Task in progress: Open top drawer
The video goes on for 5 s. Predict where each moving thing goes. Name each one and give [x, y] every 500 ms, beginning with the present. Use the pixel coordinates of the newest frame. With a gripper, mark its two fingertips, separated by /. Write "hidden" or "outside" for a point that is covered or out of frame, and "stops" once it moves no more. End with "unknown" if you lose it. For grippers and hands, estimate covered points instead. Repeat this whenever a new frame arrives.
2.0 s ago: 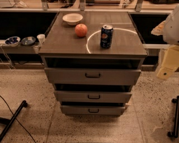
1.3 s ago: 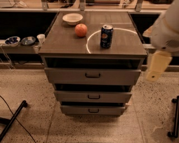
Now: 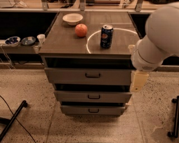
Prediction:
robot gripper: [129, 47]/[133, 91] [123, 54]/[127, 95] [118, 60]/[122, 98] [115, 62]/[119, 97] [115, 64]/[118, 97] [114, 65]/[116, 96] [115, 65]/[117, 94] [114, 65]/[116, 93] [114, 67]/[115, 92] [113, 69]/[115, 94] [112, 73]/[116, 98]

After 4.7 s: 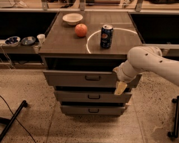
grey top drawer: [93, 74] [93, 75] [93, 75] [93, 75] [93, 75] [93, 75] [93, 75] [93, 75] [93, 77] [93, 79] [92, 82]
robot gripper: [113, 70]/[116, 94] [112, 74]/[117, 100] [111, 73]/[117, 101] [110, 70]/[116, 99] [110, 67]/[115, 98] [110, 70]/[114, 96] [109, 71]/[113, 94] [109, 73]/[113, 94] [110, 76]/[114, 95] [110, 80]/[114, 98] [109, 83]/[116, 104]

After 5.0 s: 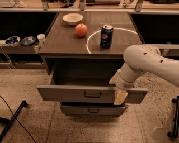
grey top drawer: [92, 82] [92, 82] [92, 83] [92, 83] [92, 83] [92, 83] [92, 83] [92, 83] [92, 84] [92, 86] [92, 89]
robot gripper: [109, 83]/[116, 104] [110, 84]/[117, 108] [109, 83]/[115, 104] [109, 79]/[113, 97] [109, 72]/[114, 89] [107, 77]/[109, 83] [105, 82]/[106, 84] [103, 85]/[104, 88] [102, 89]/[103, 92] [101, 94]/[103, 96] [102, 99]/[104, 102]

